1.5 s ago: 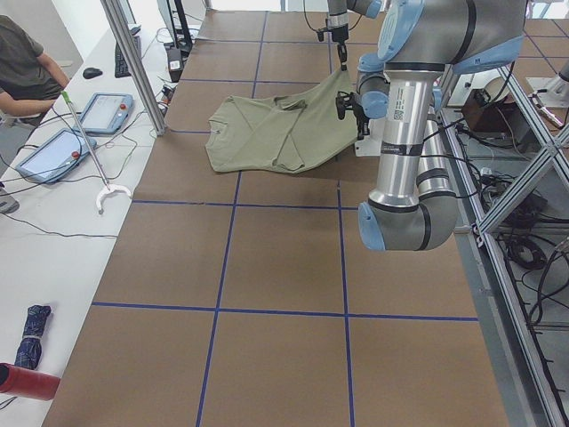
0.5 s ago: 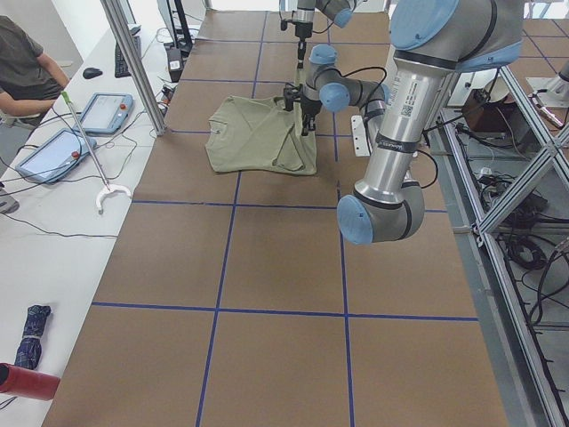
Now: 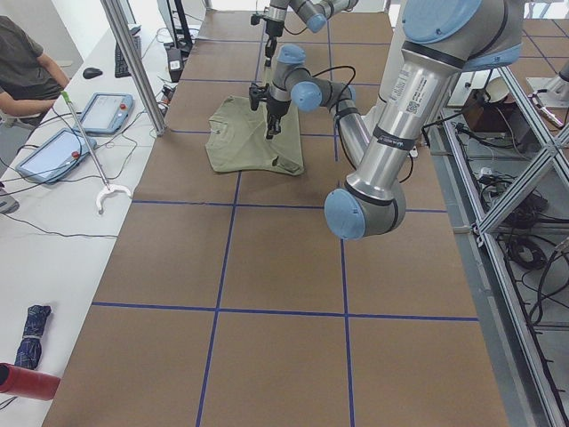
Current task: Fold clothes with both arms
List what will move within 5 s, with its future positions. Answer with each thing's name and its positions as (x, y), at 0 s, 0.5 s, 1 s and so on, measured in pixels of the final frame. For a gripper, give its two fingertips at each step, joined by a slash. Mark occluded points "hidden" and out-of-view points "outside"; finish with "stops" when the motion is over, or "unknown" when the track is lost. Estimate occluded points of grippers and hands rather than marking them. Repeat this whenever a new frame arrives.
robot's left gripper: (269, 139)/(269, 138) (240, 146)/(240, 145) (228, 161)/(228, 160) (223, 166)/(223, 165) (220, 164)/(220, 163) (219, 162)/(219, 161) (220, 164)/(218, 156) (222, 166)/(218, 149) stops
robot's right gripper: (269, 67)/(269, 67) (247, 74)/(248, 73) (237, 83)/(237, 83) (232, 82)/(232, 82) (230, 82)/(230, 82) (233, 86)/(233, 86) (231, 87)/(235, 83) (242, 86)/(248, 80) (267, 93)/(272, 86) (279, 97)/(282, 90) (282, 99)/(284, 95)

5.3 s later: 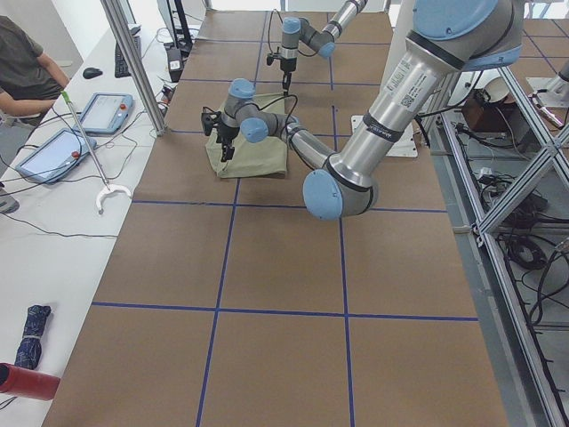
olive green shirt: (250, 137) (267, 125) (286, 115) (306, 107) (310, 106) (309, 106) (309, 106) (309, 106) (301, 111) (289, 119) (278, 126)
robot's left gripper: (223, 161)/(219, 144) (224, 158)/(220, 141) (225, 157)/(221, 139) (232, 154)/(229, 136) (275, 146)/(270, 129) (314, 148)/(306, 133) (315, 147)/(307, 135) (308, 148)/(304, 140) (299, 145)/(298, 144) (270, 151)/(270, 150) (233, 156)/(233, 156)
robot's right gripper: (287, 96)/(287, 96) (309, 91)/(309, 91) (349, 79)/(349, 79) (368, 79)/(367, 76) (342, 76)/(343, 72) (322, 69)/(325, 66) (319, 68)/(322, 65) stops

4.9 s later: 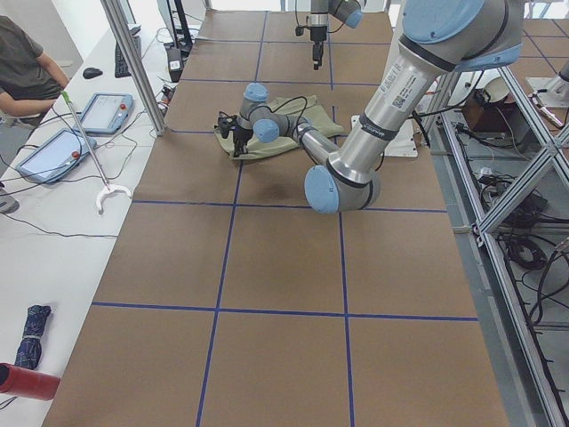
olive green shirt: (278, 126) (272, 127) (266, 127) (261, 127) stops
robot's left gripper: (237, 157)/(237, 156) (212, 148)/(212, 147) (204, 145)/(203, 141) (197, 154)/(198, 138) (209, 164)/(212, 147) (246, 152)/(247, 135) (264, 148)/(264, 131) (266, 150)/(266, 133) (270, 149)/(269, 133) stops
robot's right gripper: (317, 71)/(320, 67) (316, 71)/(319, 68) (313, 73)/(316, 69) (307, 78)/(309, 74) (301, 94)/(299, 86) (305, 112)/(299, 101) (313, 119)/(307, 112) stops

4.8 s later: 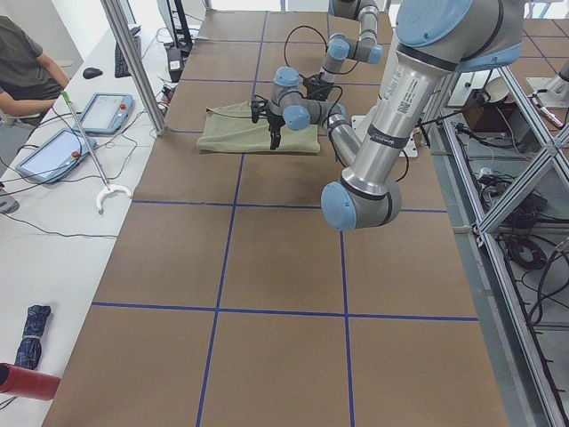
olive green shirt: (260, 128) (260, 128) (260, 128) (263, 127) (268, 124) (274, 123) stops
robot's left gripper: (272, 149)/(271, 132) (274, 148)/(273, 131) (274, 148)/(273, 131) (274, 147)/(273, 130) (275, 147)/(273, 130) (275, 145)/(273, 128) (278, 142)/(277, 125) (281, 134)/(280, 116) (282, 128)/(281, 110) stops
robot's right gripper: (314, 117)/(310, 113) (313, 116)/(310, 113) (312, 112)/(312, 112) (311, 108)/(311, 107) (324, 92)/(324, 92) (324, 91)/(324, 90) (309, 85)/(310, 78) (289, 97)/(288, 87) (275, 103)/(271, 92) (268, 104)/(264, 92) (268, 105)/(264, 93)

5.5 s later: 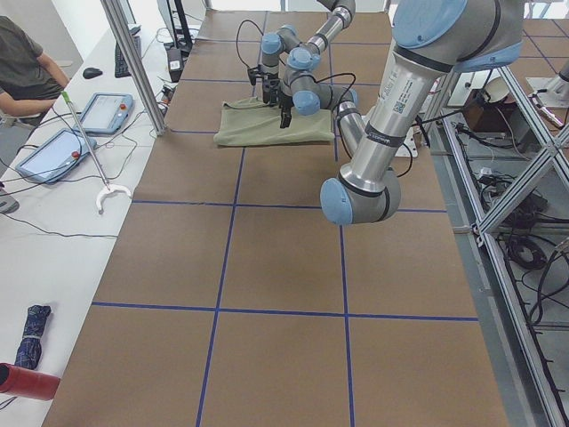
robot's left gripper: (282, 128)/(281, 110) (282, 128)/(281, 110) (282, 126)/(282, 108) (282, 127)/(282, 108) (282, 127)/(282, 108) (282, 126)/(282, 108) (282, 126)/(282, 108) (289, 129)/(287, 110) (321, 136)/(314, 119) (328, 143)/(322, 127) (324, 142)/(319, 127)
robot's right gripper: (272, 107)/(268, 95) (270, 103)/(265, 91) (264, 94)/(259, 82) (252, 97)/(247, 85) (250, 106)/(245, 93) (249, 107)/(245, 94) (242, 98)/(238, 86) (240, 90)/(236, 79) (260, 75)/(258, 67) (267, 70)/(266, 63) (267, 70)/(266, 63)

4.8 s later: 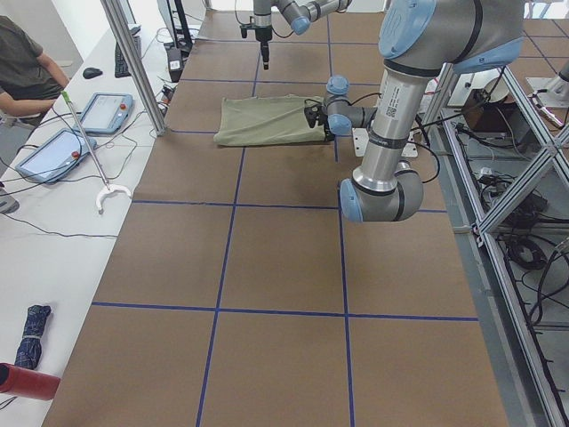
robot's right gripper: (267, 70)/(266, 63) (267, 71)/(266, 63) (268, 72)/(267, 64) (268, 73)/(267, 65) (268, 73)/(267, 65) (269, 73)/(267, 66) (273, 79)/(274, 71) (289, 90)/(293, 82) (307, 97)/(314, 89) (314, 106)/(323, 98) (315, 108)/(325, 99)

